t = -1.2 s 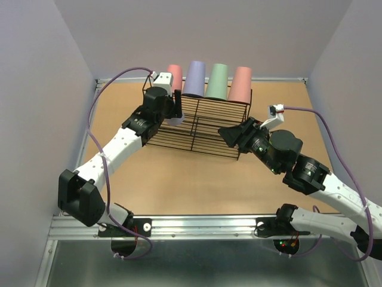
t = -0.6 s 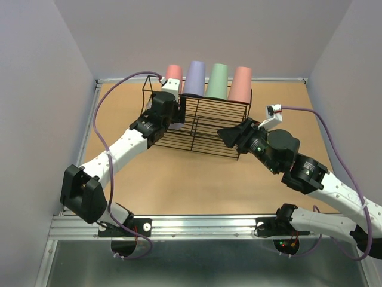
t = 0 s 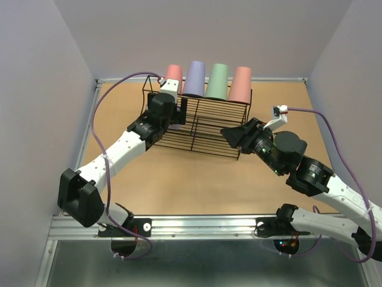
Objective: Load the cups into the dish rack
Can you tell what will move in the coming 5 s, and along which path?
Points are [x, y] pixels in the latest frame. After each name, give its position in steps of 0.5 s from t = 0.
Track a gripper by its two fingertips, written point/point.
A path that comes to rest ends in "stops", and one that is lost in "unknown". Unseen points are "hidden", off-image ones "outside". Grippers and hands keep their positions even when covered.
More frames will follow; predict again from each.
robot's left gripper: [161, 109]/[182, 112] [135, 112]/[159, 112] [107, 134]/[132, 129] [91, 138]/[113, 128] [85, 153]/[101, 139] [97, 142]/[112, 131] [108, 129]/[125, 122] [113, 136]/[131, 131] stops
robot's right gripper: [222, 128]/[232, 131] [227, 133]/[236, 135] [229, 144]/[238, 146] [242, 152]/[252, 155] [257, 152]/[267, 156] [261, 154]/[276, 159] [260, 148]/[276, 155] [263, 142]/[280, 150] [266, 120]/[290, 131] [295, 74]/[320, 87] [309, 117]/[326, 132]

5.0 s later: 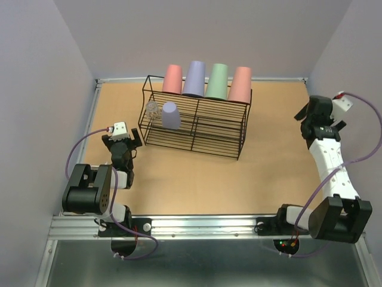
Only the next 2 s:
robot's right gripper: [309, 117]/[326, 132] [287, 142]/[302, 155] [271, 136]/[288, 142] [261, 137]/[278, 138] [260, 137]/[278, 138]

